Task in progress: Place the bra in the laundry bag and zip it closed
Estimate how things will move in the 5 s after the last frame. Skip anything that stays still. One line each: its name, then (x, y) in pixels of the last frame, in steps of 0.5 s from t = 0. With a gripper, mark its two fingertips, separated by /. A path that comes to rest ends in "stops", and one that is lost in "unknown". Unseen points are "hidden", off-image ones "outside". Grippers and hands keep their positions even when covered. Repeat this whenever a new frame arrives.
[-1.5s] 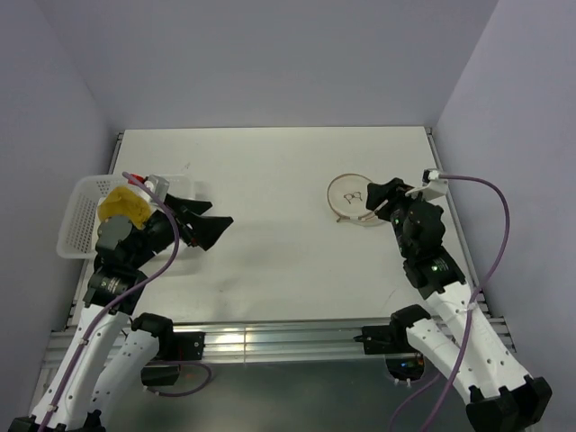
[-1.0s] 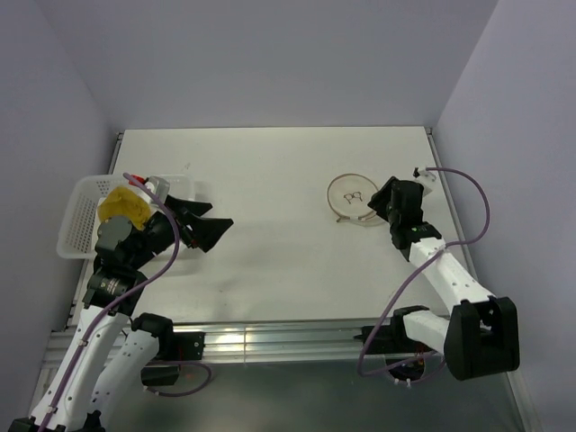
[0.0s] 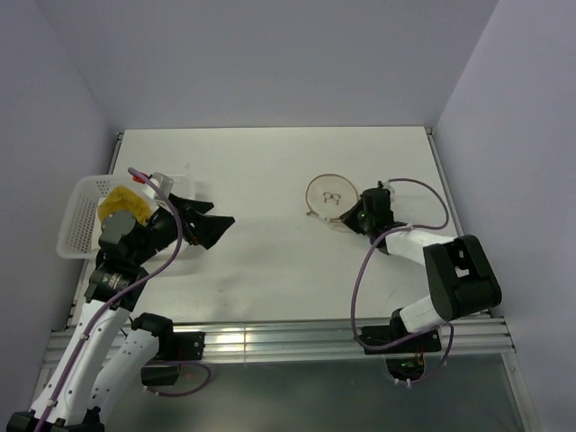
round white mesh laundry bag: (333, 201) (321, 214) (309, 227) (300, 238) (301, 238) (301, 238) (301, 238) (289, 235) (259, 228) (274, 240) (281, 247)
robot's left gripper: (212, 204)/(233, 217) (212, 206)/(233, 216) (179, 198)/(207, 198) (175, 200)/(204, 198) (176, 200)/(204, 198) (176, 200)/(204, 198) (176, 200)/(205, 198) (177, 200)/(206, 199) (180, 201)/(207, 199) (196, 210)/(219, 206) (196, 212)/(220, 206)
robot's right gripper: (343, 217)/(343, 217) (319, 223)/(340, 224) (264, 243)/(273, 236) (270, 251)/(270, 251) (267, 254)/(274, 248) (266, 252)/(271, 248) (269, 258)/(272, 254) (270, 245)/(270, 245) (253, 189)/(253, 189) (320, 217)/(320, 217) (331, 207)/(354, 214)

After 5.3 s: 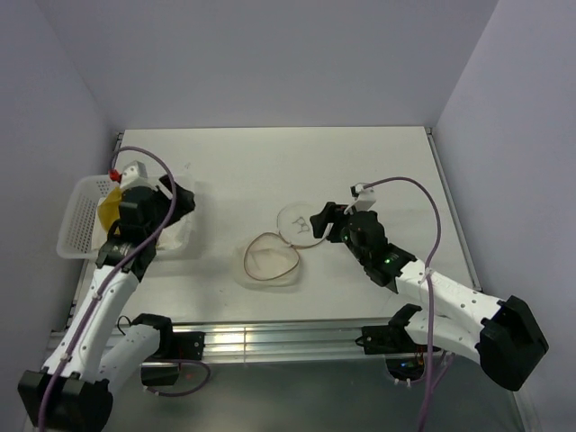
yellow bra: (127, 218) (127, 218) (130, 219) (154, 205) (224, 195) (259, 187) (259, 186) (258, 186) (256, 186) (292, 183) (282, 181)
robot's left gripper: (168, 206)/(190, 193) (93, 218)/(114, 193) (112, 236)/(123, 224) (133, 216)/(133, 216) (215, 135)/(215, 135) (206, 162)/(230, 152) (205, 180)/(229, 179) (201, 196)/(225, 199) (203, 197)/(227, 199) (202, 188)/(226, 191) (224, 187)/(245, 199)
robot's right gripper: (312, 217)/(334, 218) (304, 224)/(326, 222) (303, 226)/(325, 223) (304, 226)/(326, 223) (305, 226)/(327, 223) (305, 228)/(326, 225) (279, 203)/(296, 200) (267, 211)/(283, 208) (278, 197)/(278, 197) (288, 133)/(288, 133) (289, 139)/(289, 139)

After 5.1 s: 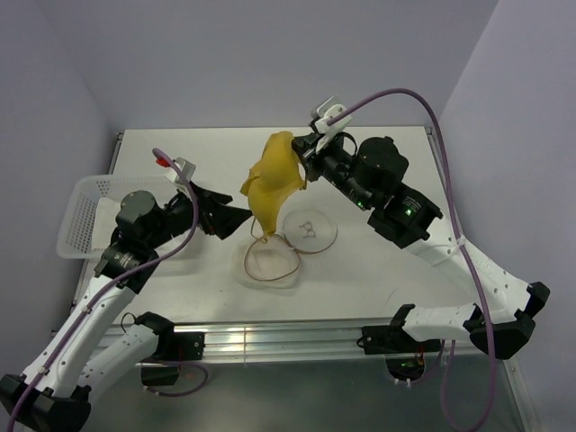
yellow bra: (273, 181) (283, 188) (278, 188) (282, 190) (275, 203) (268, 209) (261, 209) (256, 228) (258, 235) (261, 236) (272, 218)
robot's left gripper: (231, 198)/(251, 211) (257, 210)/(278, 226) (248, 203)/(279, 211) (246, 198)/(276, 206) (264, 203)/(265, 203) (252, 183)/(252, 184) (255, 181)/(256, 181) (256, 197)/(257, 197) (261, 200)/(261, 200) (249, 191)/(260, 199) (193, 208)/(216, 208)
robot's right gripper: (288, 139)/(288, 139) (274, 147)/(274, 147) (274, 146)/(274, 146) (275, 147)/(275, 147) (280, 149)/(280, 149) (293, 202)/(296, 200) (285, 220)/(308, 197) (269, 218)/(281, 189) (267, 239)/(270, 211) (268, 222)/(269, 218) (282, 205)/(283, 203)

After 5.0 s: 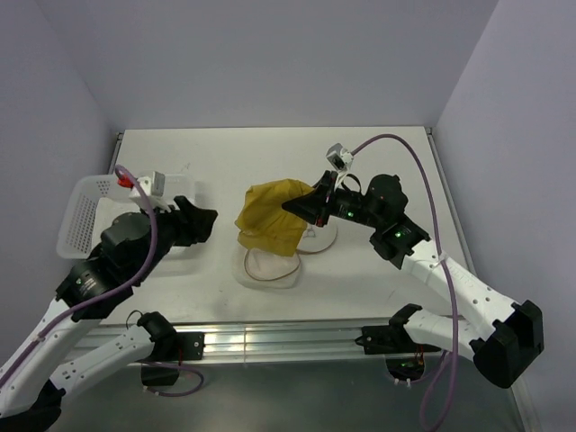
round white mesh laundry bag: (284, 250) (284, 250) (284, 250) (284, 250) (281, 249) (275, 243) (273, 239) (272, 239) (267, 241) (268, 242) (284, 239)
yellow bra: (273, 216) (294, 205) (301, 210) (302, 209) (292, 215) (283, 235) (279, 249) (282, 249) (282, 249) (282, 248) (302, 242)
robot's left gripper: (195, 212)/(216, 211) (229, 258)/(240, 256) (241, 260)/(251, 258) (248, 261)/(248, 261) (255, 242)/(255, 242) (259, 237)/(259, 237) (264, 230)/(264, 230) (265, 230)/(265, 230) (277, 234)/(277, 234) (280, 233)/(280, 233) (304, 228)/(304, 228)
robot's right gripper: (283, 204)/(284, 202) (306, 191)/(308, 189) (317, 196)/(318, 195) (317, 195)/(318, 194) (301, 197)/(302, 196) (294, 234)/(295, 233) (286, 250)/(287, 249) (293, 248)/(295, 247) (279, 245)/(280, 244) (274, 243)/(275, 242) (294, 238)/(295, 238)

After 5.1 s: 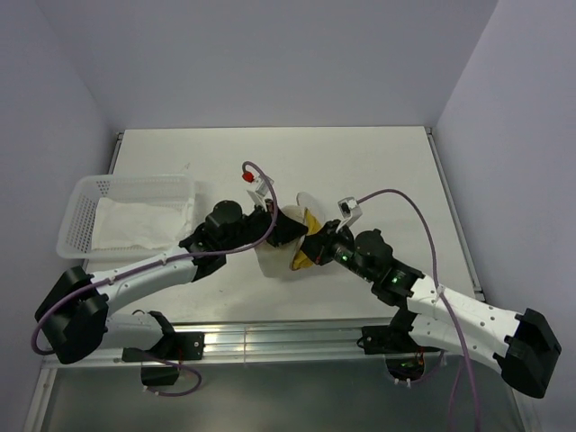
round white mesh laundry bag: (287, 239) (272, 248) (250, 241) (243, 246) (241, 247) (241, 247) (242, 248) (257, 233) (278, 227) (281, 230) (273, 232)
yellow bra: (305, 241) (287, 251) (265, 248) (255, 255) (254, 257) (256, 257) (257, 257) (266, 247) (278, 243) (279, 247) (270, 250)
robot's left gripper: (307, 228)/(307, 228) (288, 248)/(288, 248) (260, 242)/(260, 242) (248, 246)/(248, 246) (247, 247)/(247, 247) (249, 248)/(249, 248) (249, 248)/(249, 248) (250, 249)/(250, 249) (262, 224)/(262, 224) (255, 224)/(255, 224) (247, 215)/(247, 215)
robot's right gripper: (294, 241)/(295, 241) (277, 245)/(279, 245) (256, 252)/(257, 252) (240, 255)/(259, 253) (258, 239)/(280, 237) (266, 231)/(285, 239) (271, 221)/(277, 226) (286, 211)/(286, 211) (309, 176)/(309, 176) (320, 196)/(320, 196) (298, 216)/(298, 216)

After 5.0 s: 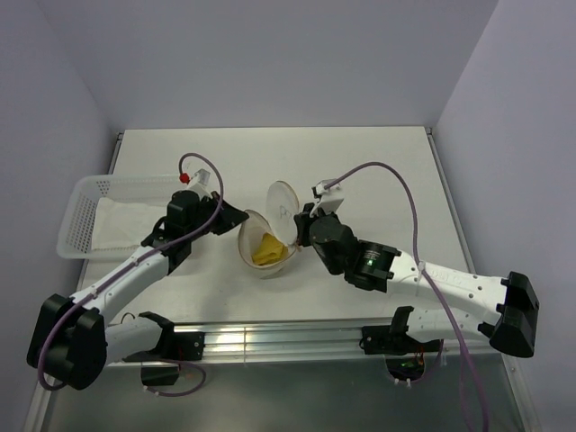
round white mesh laundry bag: (272, 232) (269, 231) (275, 235) (283, 243) stops
white garment: (142, 224) (142, 224) (142, 224) (142, 224) (142, 224) (147, 224) (157, 211) (197, 148) (299, 146) (339, 168) (338, 168)
robot's left gripper: (246, 215)/(246, 215) (230, 227)/(246, 220) (194, 213)/(214, 207) (158, 202)/(175, 193) (140, 225)/(157, 213) (152, 227)/(158, 223) (145, 196)/(145, 196) (184, 123)/(184, 123) (319, 110)/(330, 111) (297, 147)/(324, 150) (246, 191)/(270, 197)
robot's right gripper: (297, 215)/(297, 215) (297, 211)/(297, 211) (293, 213)/(314, 216) (309, 203)/(335, 205) (310, 210)/(337, 211) (309, 211)/(335, 211) (308, 212)/(334, 211) (318, 209)/(343, 210) (344, 204)/(366, 207) (347, 207)/(354, 208) (342, 178)/(344, 178)

